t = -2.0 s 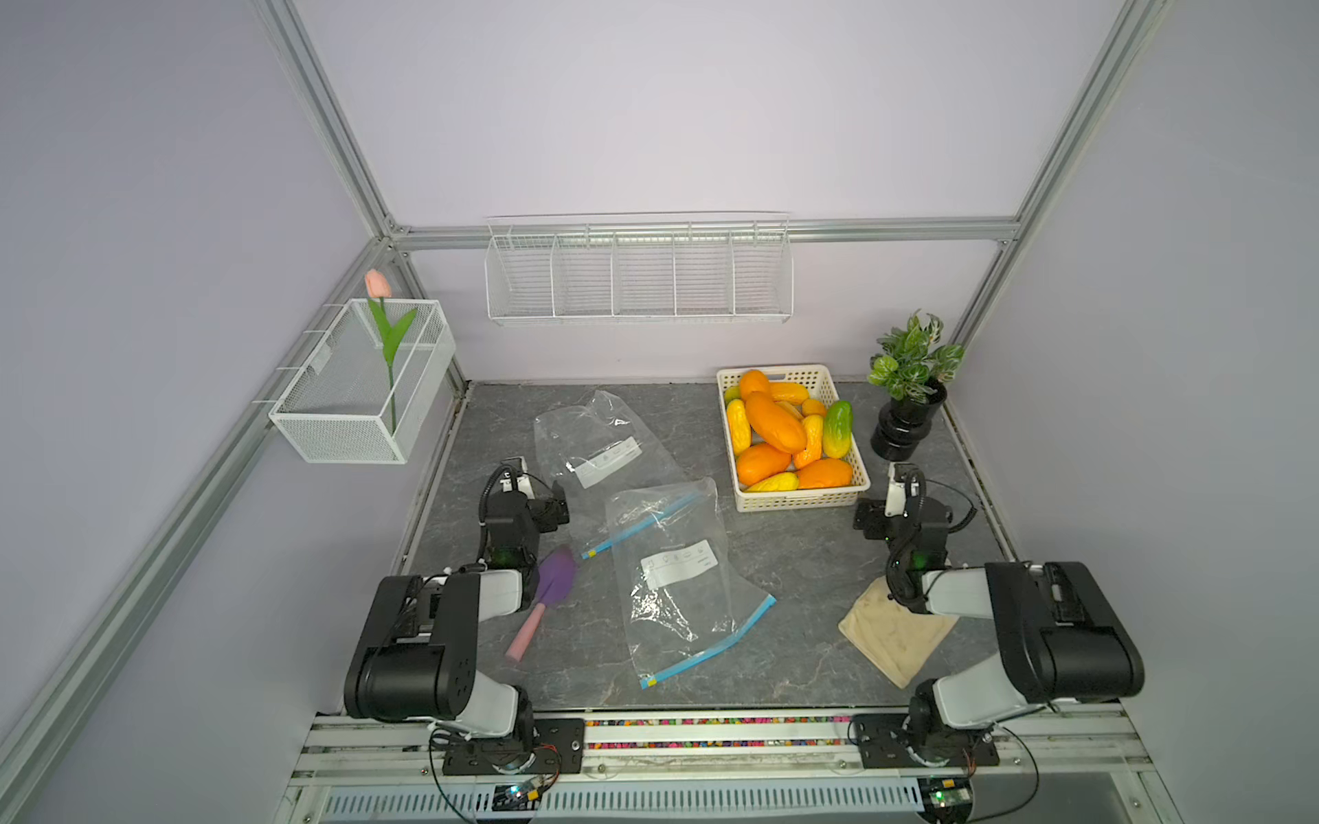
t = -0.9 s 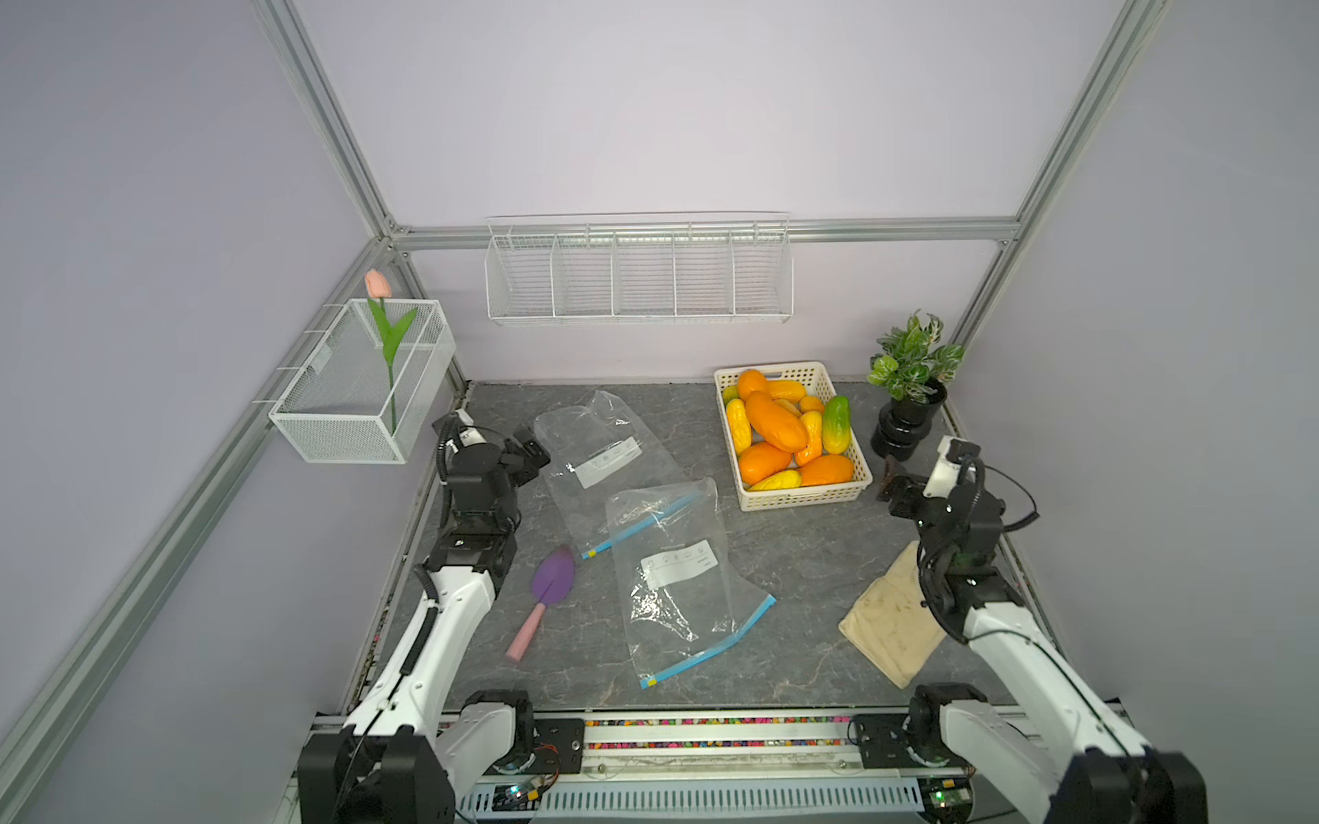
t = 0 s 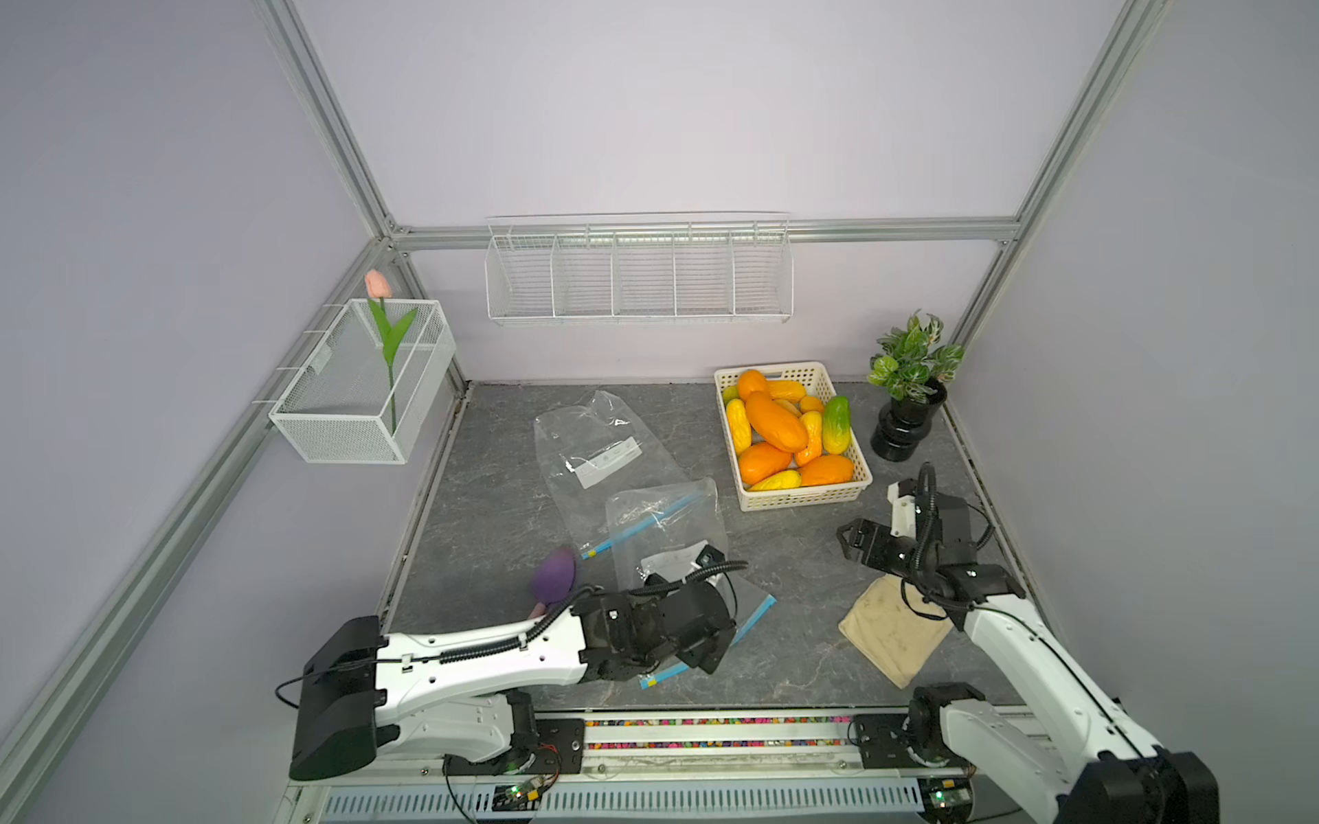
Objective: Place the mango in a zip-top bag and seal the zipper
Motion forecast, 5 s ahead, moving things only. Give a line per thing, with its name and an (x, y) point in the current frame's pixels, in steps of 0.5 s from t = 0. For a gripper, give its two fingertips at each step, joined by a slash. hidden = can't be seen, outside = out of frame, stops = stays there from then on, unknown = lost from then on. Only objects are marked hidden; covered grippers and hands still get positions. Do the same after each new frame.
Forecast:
clear zip-top bag with blue zipper: (678, 581) (672, 566) (672, 566) (662, 546) (662, 546) (662, 544) (651, 529) (648, 521) (643, 511) (645, 490) (647, 470)
crumpled clear zip-top bag: (608, 472) (608, 472) (608, 472) (608, 472) (608, 472) (608, 472) (596, 466) (590, 462) (585, 459) stops
robot's left gripper: (674, 592)/(725, 628) (680, 598)/(720, 636) (681, 592)/(722, 633) (685, 583)/(696, 591) (652, 571)/(693, 594) (648, 577)/(691, 604) (643, 573)/(690, 598) (634, 572)/(676, 595) (637, 562)/(667, 574) (645, 542)/(646, 542) (669, 506)/(671, 506)
robot's right gripper: (841, 529)/(879, 542) (837, 533)/(875, 546) (833, 535)/(870, 548) (819, 526)/(857, 536) (741, 556)/(771, 555) (727, 578)/(746, 581) (715, 561)/(732, 565) (711, 549)/(729, 553) (711, 549)/(729, 554) (706, 544)/(725, 548) (690, 528)/(711, 525)

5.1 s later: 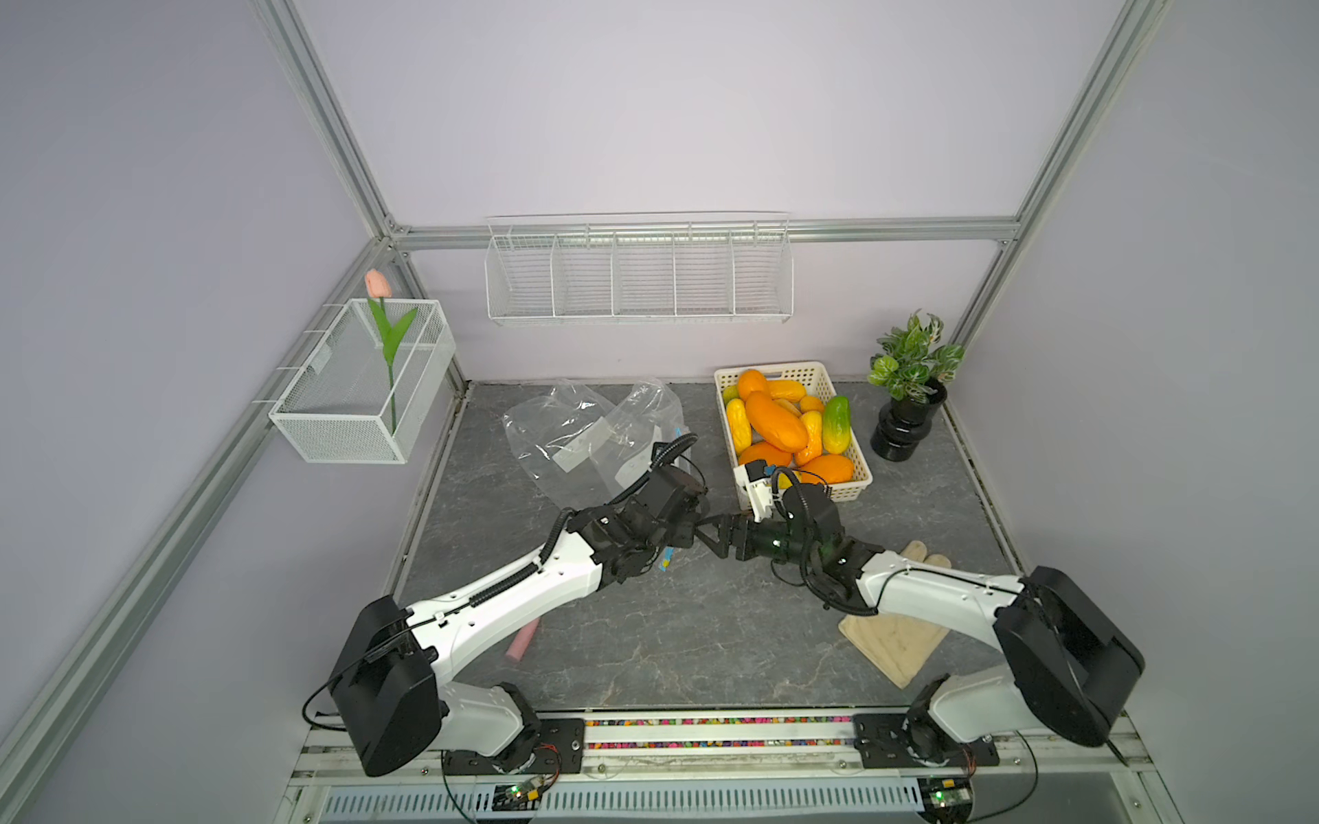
clear zip-top bag with blue zipper: (647, 466) (657, 466) (669, 460) (660, 463) (661, 463) (665, 459) (662, 456) (658, 455) (663, 452) stops
large orange mango: (775, 422) (775, 422) (775, 422) (775, 422) (775, 422) (775, 422) (777, 417) (779, 411) (766, 406) (746, 406) (728, 410)
robot's left gripper: (673, 508)/(674, 508) (683, 502)/(684, 502) (653, 502)/(654, 502) (649, 494)/(650, 494) (656, 488)/(657, 487) (672, 478)/(673, 478) (675, 463)/(676, 462) (667, 462)/(668, 462) (681, 450)/(682, 449) (699, 436)/(700, 435) (704, 433)/(705, 432)
robot's right gripper: (691, 524)/(712, 520) (686, 513)/(708, 509) (722, 504)/(726, 504) (711, 481)/(737, 481) (768, 434)/(807, 432) (766, 427)/(802, 417) (758, 426)/(792, 412) (767, 430)/(796, 419) (766, 417)/(794, 407) (727, 425)/(748, 416) (716, 421)/(736, 415)

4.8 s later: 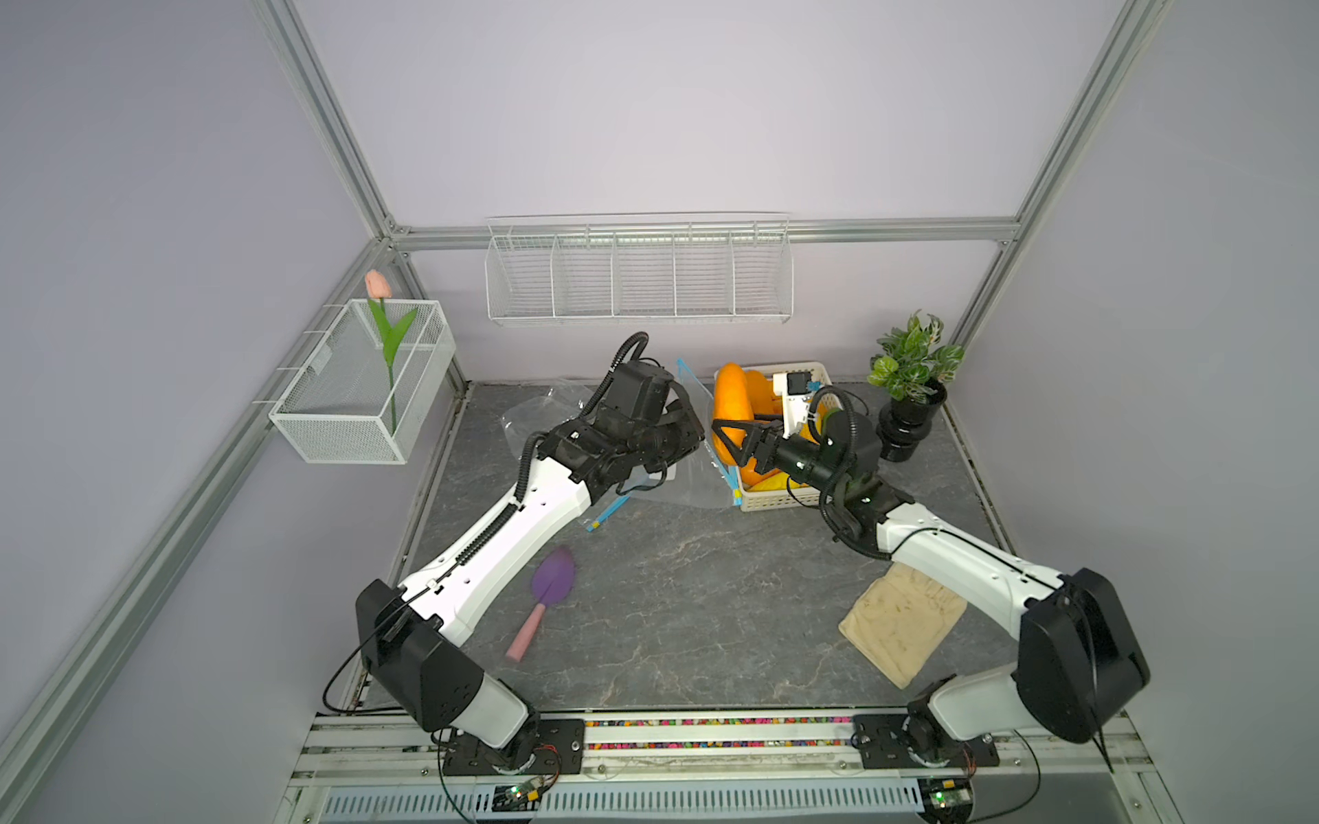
clear zip-top bag with blue zipper: (676, 445) (657, 472) (662, 445) (665, 451) (674, 455) (676, 469) stops
large orange mango: (732, 410) (723, 410) (723, 433) (728, 445) (707, 476) (649, 491) stops
robot's right gripper: (718, 422)/(738, 416) (708, 420)/(727, 413) (710, 442)/(730, 437) (712, 458)/(734, 458) (705, 455)/(733, 455) (753, 439)/(784, 438) (752, 429)/(791, 439) (749, 450)/(788, 464) (749, 440)/(773, 452) (743, 433)/(776, 450) (736, 442)/(769, 453)

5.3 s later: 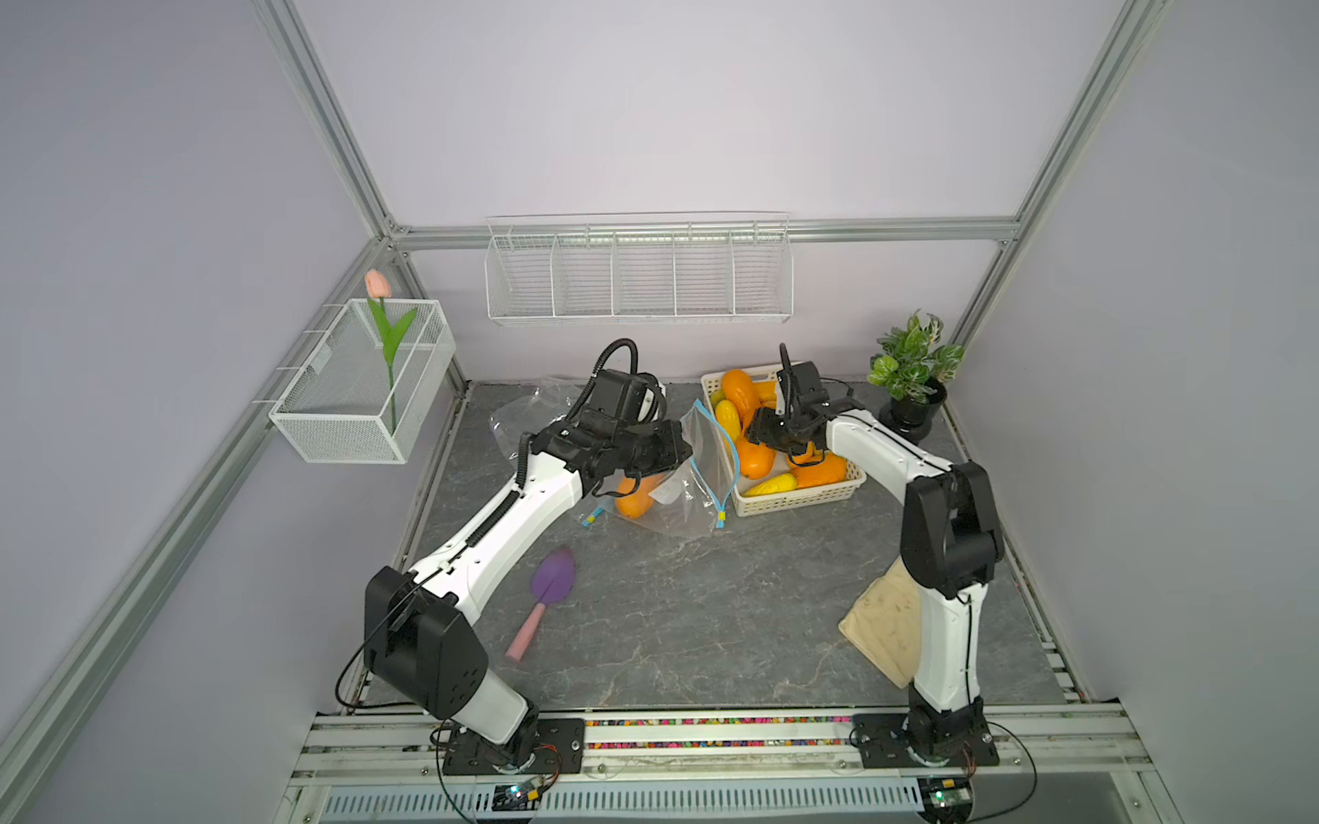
large orange mango: (756, 449) (746, 448) (746, 451) (763, 461) (761, 466) (763, 459) (762, 418) (734, 402) (697, 456) (675, 485) (666, 484)
large orange mango: (742, 400) (748, 410) (752, 417) (752, 420) (753, 419) (752, 419) (758, 426) stops
yellow mango: (728, 422) hidden hidden (738, 451) stops
robot's left gripper: (690, 452)/(691, 452) (691, 446)/(692, 445) (698, 438)/(699, 437) (695, 440)/(696, 440) (694, 440)/(695, 440) (693, 441)/(694, 441) (692, 442)/(693, 442) (692, 431)/(693, 431) (686, 419)/(687, 418) (669, 415)/(670, 414) (664, 425)/(665, 425)
robot's right gripper: (748, 429)/(772, 437) (775, 395)/(799, 402) (748, 394)/(762, 395) (770, 429)/(808, 441) (755, 444)/(788, 463) (751, 442)/(778, 461) (766, 402)/(791, 416) (720, 389)/(749, 390) (692, 412)/(728, 406) (732, 399)/(773, 397) (743, 426)/(783, 430)

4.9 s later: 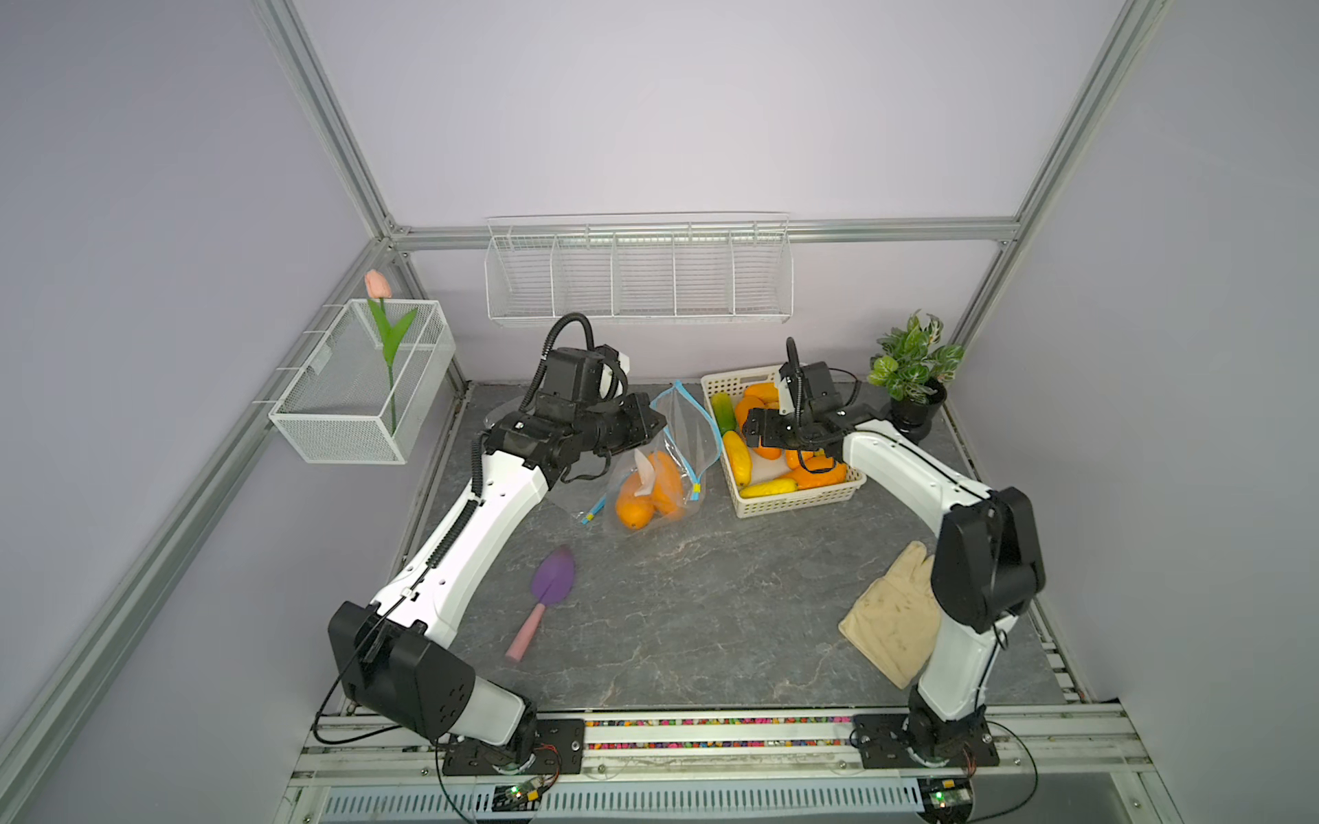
large orange mango: (761, 428) (763, 431) (767, 406) (781, 375) (743, 387) (692, 410) (667, 456) (658, 469) stops
yellow-orange mango: (800, 443) (800, 443) (803, 442) (802, 441) (802, 441) (802, 441) (802, 441) (802, 441) (800, 437) (797, 428) (789, 418)
robot's right gripper: (745, 424)/(786, 428) (738, 417)/(777, 418) (745, 425)/(770, 424) (767, 382)/(796, 385) (696, 389)/(719, 389) (678, 417)/(703, 416) (693, 434)/(731, 429) (804, 462)/(850, 476) (801, 455)/(838, 471) (798, 448)/(836, 466) (791, 447)/(828, 463)

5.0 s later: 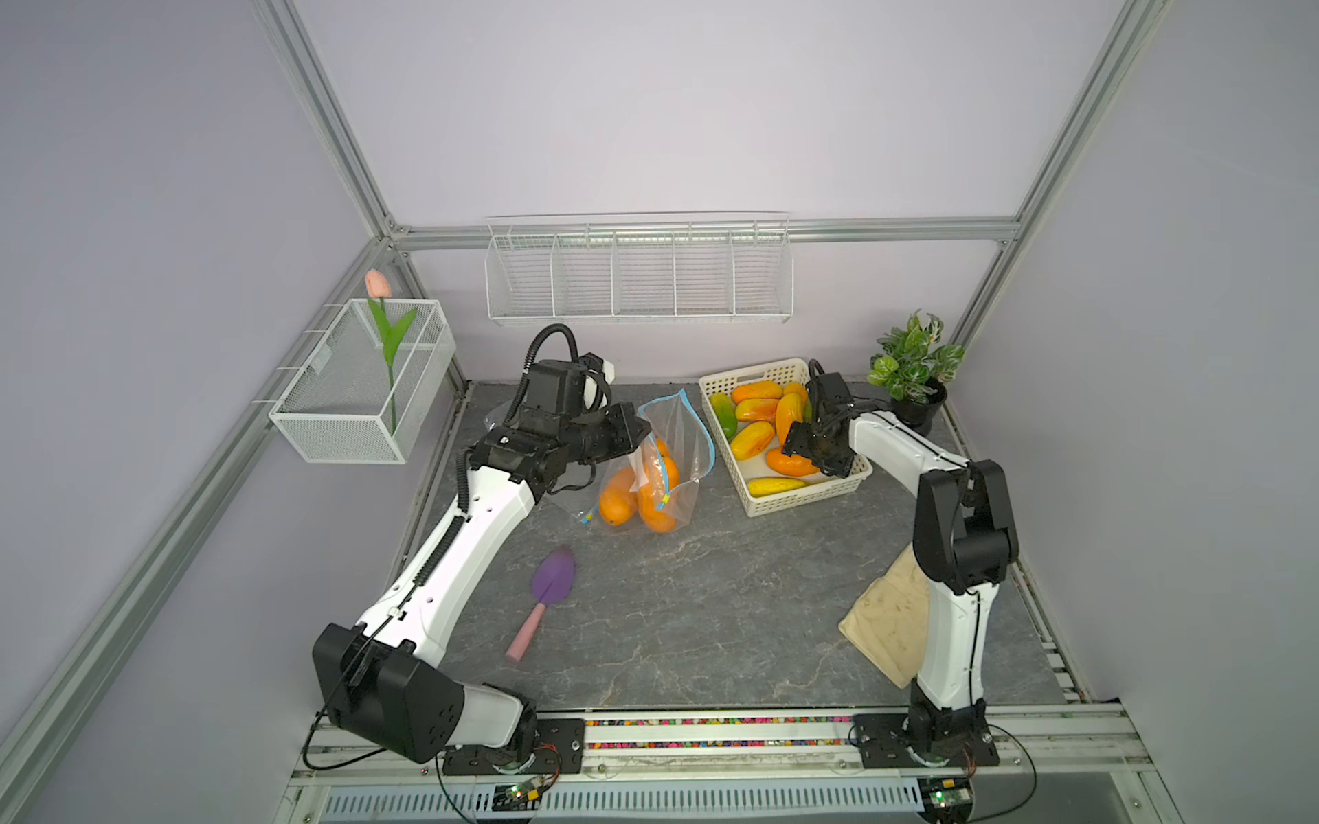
large orange mango: (620, 496) (620, 496) (620, 496) (620, 496) (619, 496) (618, 496) (614, 496) (616, 506) (635, 534) (620, 529) (620, 527)
yellow mango: (752, 439) (752, 439) (751, 439) (750, 439) (743, 393) (680, 422) (676, 486) stops
yellow-orange mango: (789, 418) (789, 419) (789, 420) (789, 420) hidden (791, 428) (791, 428) (791, 428) (788, 429) (773, 423) (723, 379)
robot's left gripper: (648, 429)/(649, 428) (647, 429)/(648, 429) (646, 432)/(646, 431) (646, 432)/(646, 432) (648, 423)/(648, 423) (648, 422)/(649, 421) (643, 419)/(644, 419) (640, 410)/(640, 410) (638, 407)/(639, 406) (649, 401)/(650, 401) (651, 413)/(652, 413)
robot's right gripper: (791, 447)/(828, 463) (768, 430)/(806, 442) (745, 425)/(773, 442) (741, 427)/(760, 441) (750, 375)/(770, 385) (666, 416)/(689, 412) (707, 401)/(748, 395) (770, 417)/(807, 422) (768, 415)/(802, 418) (772, 419)/(791, 421) (712, 368)/(730, 367)

